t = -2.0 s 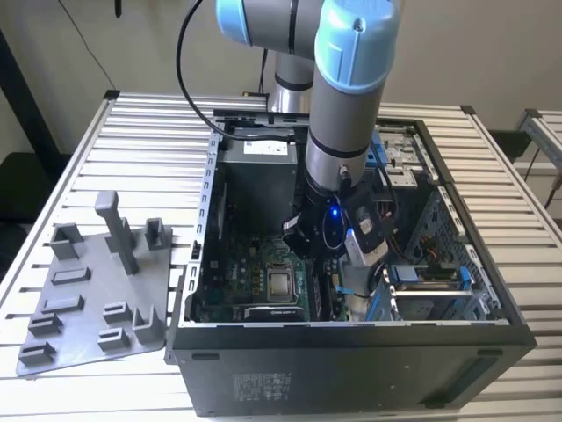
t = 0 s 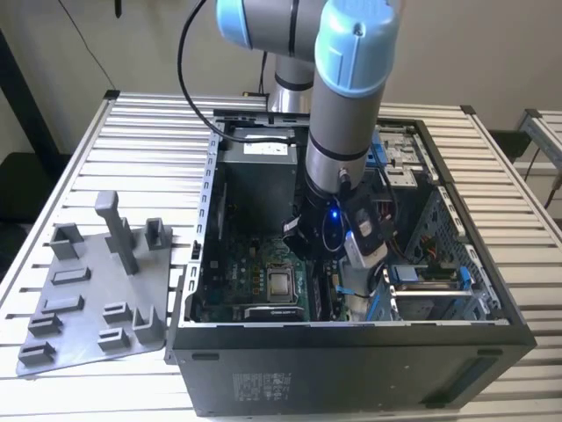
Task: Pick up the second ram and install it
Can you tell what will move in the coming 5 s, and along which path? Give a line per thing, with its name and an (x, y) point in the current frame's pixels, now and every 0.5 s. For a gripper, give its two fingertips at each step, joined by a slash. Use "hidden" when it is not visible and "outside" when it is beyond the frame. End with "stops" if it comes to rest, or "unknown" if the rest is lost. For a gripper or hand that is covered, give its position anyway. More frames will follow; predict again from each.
black gripper: (313, 274)/(320, 274) (312, 275)/(319, 275) (312, 275)/(319, 275) (312, 276)/(319, 276) (312, 277)/(319, 277) (312, 278)/(319, 278) (311, 277)/(320, 277) (306, 270)/(327, 269) (307, 265)/(327, 264) (312, 261)/(322, 261) (314, 260)/(321, 260)

